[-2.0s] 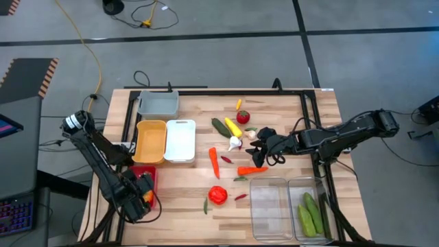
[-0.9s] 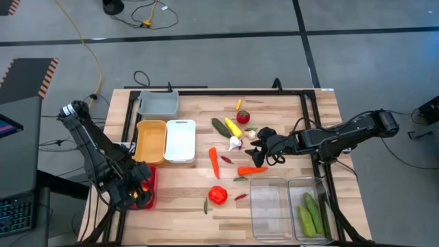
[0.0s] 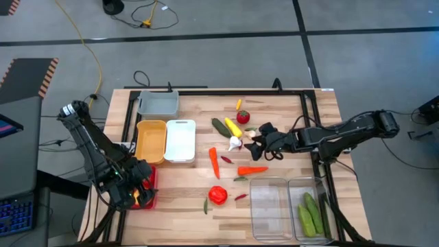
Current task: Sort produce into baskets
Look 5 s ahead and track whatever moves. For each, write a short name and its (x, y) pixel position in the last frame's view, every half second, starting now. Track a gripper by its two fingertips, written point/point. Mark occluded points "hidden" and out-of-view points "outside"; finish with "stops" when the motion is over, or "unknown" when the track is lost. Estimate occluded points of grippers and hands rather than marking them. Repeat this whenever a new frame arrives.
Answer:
robot's right gripper: (244, 145)/(252, 138) (239, 118)/(248, 112) (242, 107)/(252, 105) (243, 106)/(252, 104) (244, 104)/(253, 104) (244, 103)/(253, 102) (237, 111)/(248, 104) (235, 123)/(244, 112) (238, 110)/(249, 101) (238, 110)/(250, 103) (237, 117)/(249, 109)

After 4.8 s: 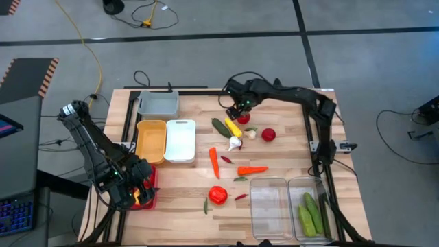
red tomato with green stem: (243, 117) (243, 117) (244, 117) (244, 117) (231, 118) (203, 136) (186, 153) (179, 156) (174, 155) (172, 154) (170, 154)
robot's left gripper: (153, 171)/(160, 189) (154, 171)/(160, 188) (154, 171)/(160, 188) (154, 170)/(161, 188) (154, 170)/(161, 188) (156, 169)/(161, 188) (163, 160)/(168, 180) (169, 150)/(176, 171) (169, 147)/(177, 168) (169, 142)/(178, 161) (170, 145)/(177, 159)
robot's right gripper: (236, 115)/(248, 107) (238, 116)/(250, 109) (238, 121)/(250, 114) (239, 121)/(249, 116) (228, 121)/(238, 115) (200, 140)/(208, 130) (186, 162)/(189, 148) (182, 163)/(186, 150) (175, 161)/(179, 149) (171, 160)/(175, 147) (171, 160)/(176, 147)

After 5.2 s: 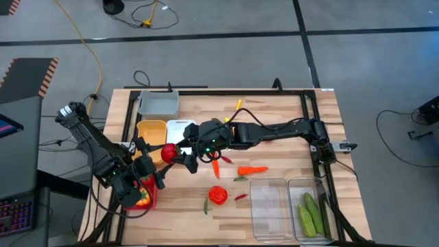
red tomato with green stem: (169, 154) (171, 158) (172, 162) (164, 170) (146, 180) stops
robot's left gripper: (170, 145)/(177, 159) (170, 145)/(177, 159) (172, 149)/(177, 164) (163, 165)/(165, 179) (135, 174)/(140, 186) (125, 174)/(131, 186) (123, 175)/(130, 187) (123, 173)/(130, 188) (142, 168)/(149, 183) (149, 166)/(155, 182) (150, 165)/(156, 180)
robot's right gripper: (171, 160)/(176, 146) (171, 159)/(177, 144) (181, 160)/(186, 146) (195, 160)/(200, 145) (200, 155)/(207, 139) (200, 155)/(207, 139) (200, 155)/(207, 139) (205, 154)/(211, 138) (226, 133)/(234, 118) (242, 128)/(250, 112) (261, 132)/(271, 117)

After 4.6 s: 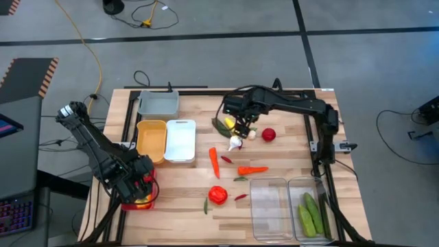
red tomato with green stem: (268, 134) (268, 134) (268, 134) hidden hidden (248, 132) (236, 135) (221, 146) (214, 156) stops
robot's left gripper: (149, 166)/(155, 181) (150, 165)/(157, 180) (151, 166)/(158, 181) (152, 165)/(159, 180) (154, 164)/(161, 179) (166, 160)/(172, 176) (175, 147)/(183, 165) (191, 150)/(197, 169) (203, 154)/(207, 173) (208, 148)/(211, 168) (212, 148)/(214, 167)
robot's right gripper: (245, 128)/(253, 112) (264, 133)/(274, 119) (267, 139)/(275, 125) (268, 142)/(274, 127) (268, 142)/(273, 130) (255, 141)/(262, 130) (228, 142)/(231, 131) (218, 154)/(219, 142) (208, 166)/(207, 155) stops

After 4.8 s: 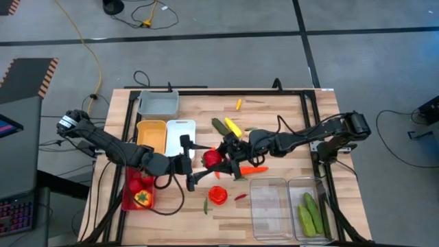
red tomato with green stem: (212, 159) (212, 158) (212, 158) (212, 158) (207, 158) (185, 162) (153, 170) (145, 174) stops
robot's left gripper: (211, 147)/(214, 167) (212, 150)/(214, 165) (212, 150)/(214, 165) (212, 150)/(214, 165) (209, 149)/(212, 164) (185, 156)/(187, 171) (145, 164)/(149, 176) (132, 167)/(137, 178) (130, 168)/(136, 179) (130, 167)/(136, 178) (131, 172)/(136, 184)

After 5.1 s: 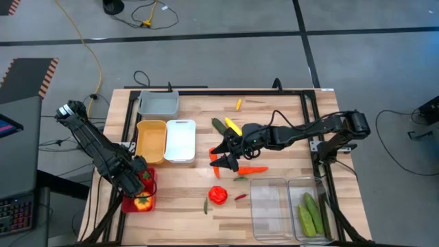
robot's left gripper: (131, 171)/(137, 183) (132, 170)/(138, 182) (129, 171)/(137, 186) (136, 167)/(144, 182) (150, 163)/(157, 179) (157, 164)/(162, 181) stops
robot's right gripper: (210, 164)/(211, 152) (210, 164)/(211, 152) (210, 164)/(211, 152) (210, 164)/(211, 153) (212, 174)/(212, 161) (213, 178)/(212, 165) (214, 180)/(213, 165) (213, 179)/(215, 163) (218, 191)/(218, 170) (222, 197)/(223, 175) (214, 202)/(215, 181)

